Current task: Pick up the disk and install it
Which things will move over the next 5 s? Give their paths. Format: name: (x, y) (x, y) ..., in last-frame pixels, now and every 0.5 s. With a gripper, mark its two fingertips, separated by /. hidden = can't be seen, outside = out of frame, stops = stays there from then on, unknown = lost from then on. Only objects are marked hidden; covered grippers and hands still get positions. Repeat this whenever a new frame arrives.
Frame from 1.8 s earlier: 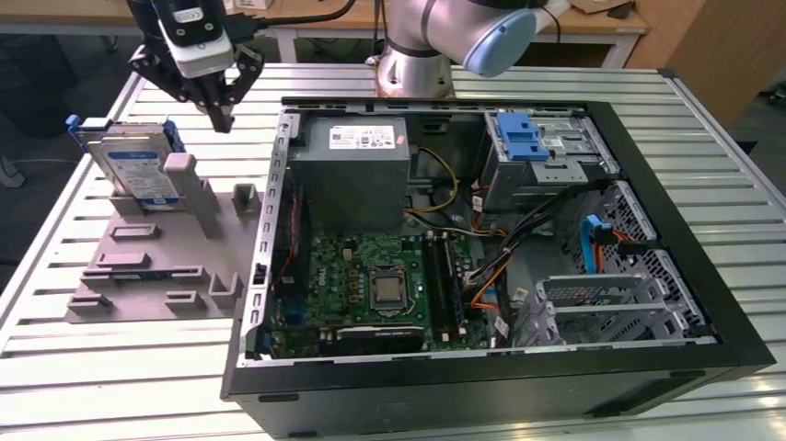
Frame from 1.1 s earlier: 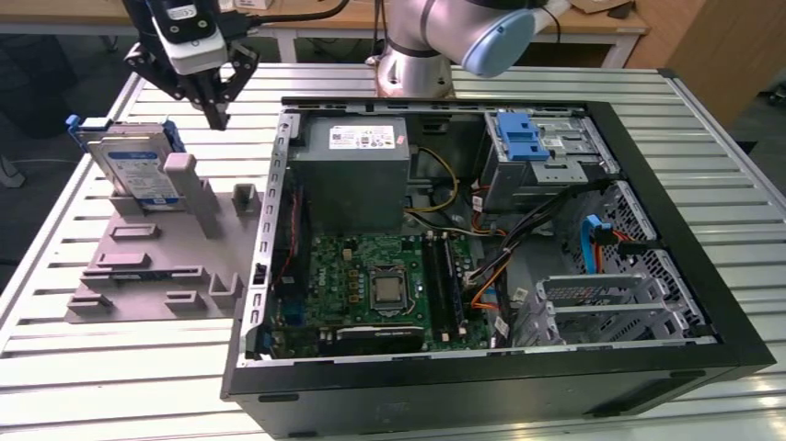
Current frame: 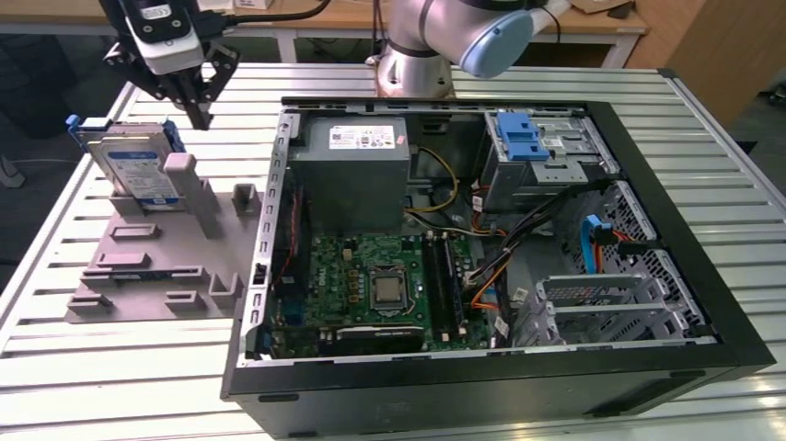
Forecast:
black robot gripper: (198, 130)/(206, 129) (191, 130)/(199, 129) (186, 130)/(194, 129) (182, 130)/(190, 129) (176, 128)/(184, 126) (168, 126)/(177, 123) (156, 124)/(165, 121) (139, 124)/(148, 122) (123, 125)/(132, 123) (109, 125)/(117, 123) (94, 124)/(103, 121)

